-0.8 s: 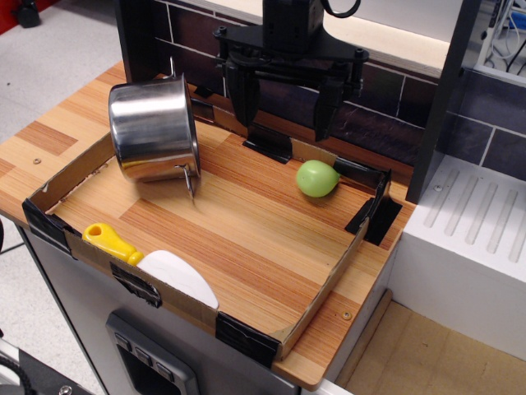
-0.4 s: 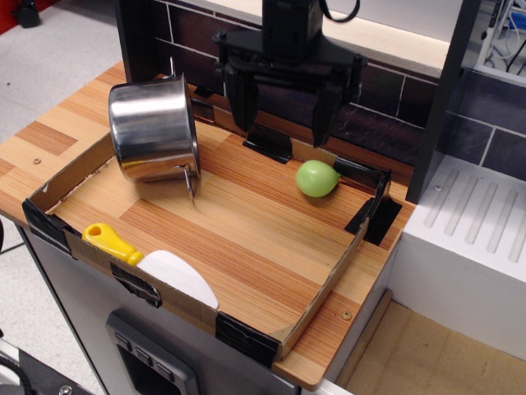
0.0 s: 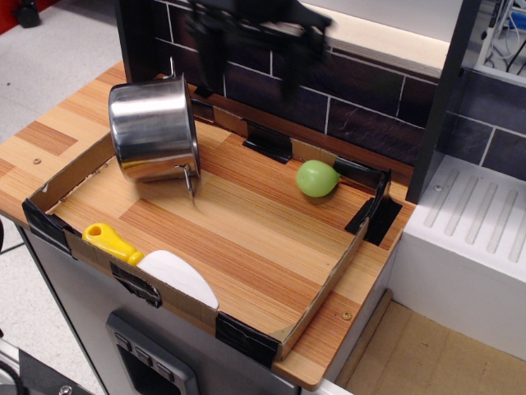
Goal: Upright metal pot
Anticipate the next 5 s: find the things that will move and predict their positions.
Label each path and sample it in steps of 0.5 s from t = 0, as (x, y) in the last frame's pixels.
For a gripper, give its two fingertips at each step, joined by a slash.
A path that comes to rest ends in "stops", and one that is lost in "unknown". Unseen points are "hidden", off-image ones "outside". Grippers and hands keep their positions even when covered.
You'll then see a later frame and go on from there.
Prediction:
metal pot: (155, 129) (155, 129) (155, 129) (155, 129) (156, 139) (161, 148) (169, 134) (178, 114) (183, 112) (179, 125) (171, 129)
black robot gripper: (212, 86)/(287, 100) (144, 25)/(210, 41) (127, 58)/(182, 76) (141, 80)/(196, 94) (151, 98)/(199, 113) (170, 110)/(200, 120) (170, 93)/(195, 98) (163, 69)/(189, 70) (161, 65)/(187, 64) (151, 81)/(190, 81) (132, 91)/(192, 91)

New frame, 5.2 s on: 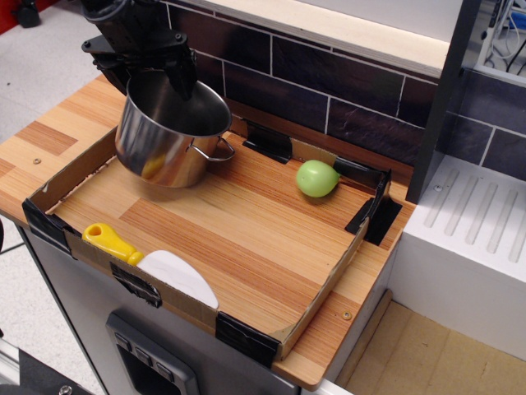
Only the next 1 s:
metal pot: (173, 128) (164, 130) (162, 130)
black robot gripper: (127, 95)/(186, 100) (102, 84)/(160, 93) (95, 84)/(154, 95)

